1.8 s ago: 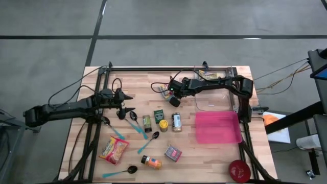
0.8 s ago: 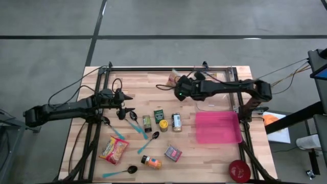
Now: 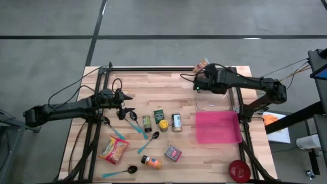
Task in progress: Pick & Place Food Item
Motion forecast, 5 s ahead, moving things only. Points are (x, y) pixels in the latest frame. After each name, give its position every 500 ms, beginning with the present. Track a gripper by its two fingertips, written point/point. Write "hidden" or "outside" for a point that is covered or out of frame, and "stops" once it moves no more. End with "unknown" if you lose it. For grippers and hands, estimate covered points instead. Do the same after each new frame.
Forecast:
small multicolored snack packet: (202, 68) (217, 69) hidden hidden hidden hidden hidden hidden (225, 77) stops
robot's right gripper: (213, 72)/(213, 72) (229, 71)/(229, 71) (235, 75)/(235, 75) (232, 77)/(232, 77) (229, 77)/(234, 76) (227, 77)/(235, 76) (224, 74)/(232, 73) (210, 73)/(218, 70) (183, 84)/(187, 76) (180, 93)/(181, 85) (180, 93)/(181, 85)

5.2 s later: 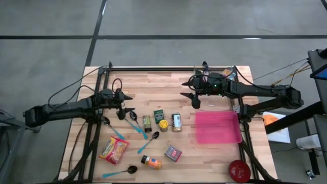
robot's left gripper: (133, 99)/(135, 109) (133, 99)/(135, 109) (133, 99)/(137, 104) (129, 101)/(135, 103) (120, 112)/(128, 114) (108, 134)/(120, 135) (107, 139)/(119, 138) (110, 142)/(121, 140) (112, 142)/(119, 141) (115, 141)/(116, 141) (118, 140)/(118, 140)

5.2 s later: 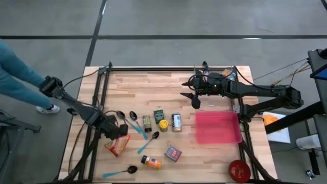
red and yellow noodle packet: (118, 143) (123, 131) (130, 116) (137, 101) (152, 90) (167, 86) (175, 88) (180, 89) (184, 90) stops
robot's left gripper: (119, 136)/(119, 136) (124, 126)/(124, 126) (130, 110)/(130, 110) (136, 96)/(136, 96) (153, 86)/(153, 86) (169, 82)/(169, 82) (180, 86)/(180, 86) (180, 88)/(181, 88) (179, 86)/(182, 92) (179, 86)/(183, 94) (175, 82)/(178, 91)

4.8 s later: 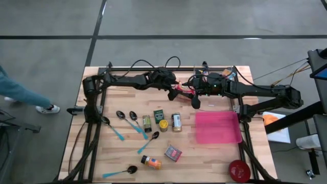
robot's left gripper: (179, 83)/(182, 92) (165, 81)/(167, 91) (144, 83)/(146, 95) (130, 86)/(131, 98) (121, 86)/(122, 99) (120, 88)/(121, 101) (120, 89)/(121, 101) (121, 89)/(121, 101) (125, 93)/(125, 105) (129, 101)/(130, 112) (128, 103)/(129, 113)
robot's right gripper: (180, 94)/(182, 85) (180, 94)/(182, 85) (180, 94)/(182, 85) (180, 94)/(182, 85) (180, 94)/(182, 86) (180, 94)/(182, 85) (180, 94)/(182, 85) (181, 94)/(182, 86) (181, 94)/(182, 86) (179, 92)/(181, 85) (176, 86)/(180, 79)

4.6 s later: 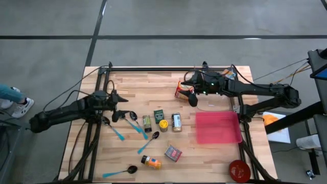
robot's right gripper: (179, 91)/(181, 84) (176, 84)/(180, 78) (178, 81)/(183, 76) (178, 82)/(183, 78) (178, 85)/(183, 80) (178, 84)/(181, 81) (178, 85)/(179, 85) (177, 84)/(177, 84) (176, 80)/(176, 80) (175, 84)/(175, 84) (173, 83)/(176, 81)

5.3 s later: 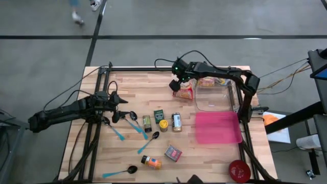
robot's right gripper: (172, 84)/(179, 77) (174, 85)/(181, 78) (175, 86)/(181, 80) (174, 88)/(180, 80) (172, 86)/(177, 77) (174, 89)/(178, 81) (174, 90)/(180, 83) (176, 88)/(178, 85) (175, 88)/(175, 88) (173, 85)/(173, 85) (178, 77)/(178, 77)

